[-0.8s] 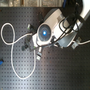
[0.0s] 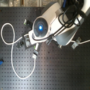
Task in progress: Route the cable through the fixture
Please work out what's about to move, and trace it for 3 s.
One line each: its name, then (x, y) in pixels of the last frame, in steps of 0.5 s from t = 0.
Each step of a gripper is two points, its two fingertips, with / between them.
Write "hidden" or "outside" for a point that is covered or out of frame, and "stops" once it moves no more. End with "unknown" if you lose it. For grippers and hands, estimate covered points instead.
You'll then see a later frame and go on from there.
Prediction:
robot gripper: (39, 36)/(40, 35) (43, 36)/(44, 35) (46, 35)/(47, 35) (46, 36)/(47, 35) (46, 38)/(47, 37) (46, 37)/(47, 36) (46, 36)/(47, 34)

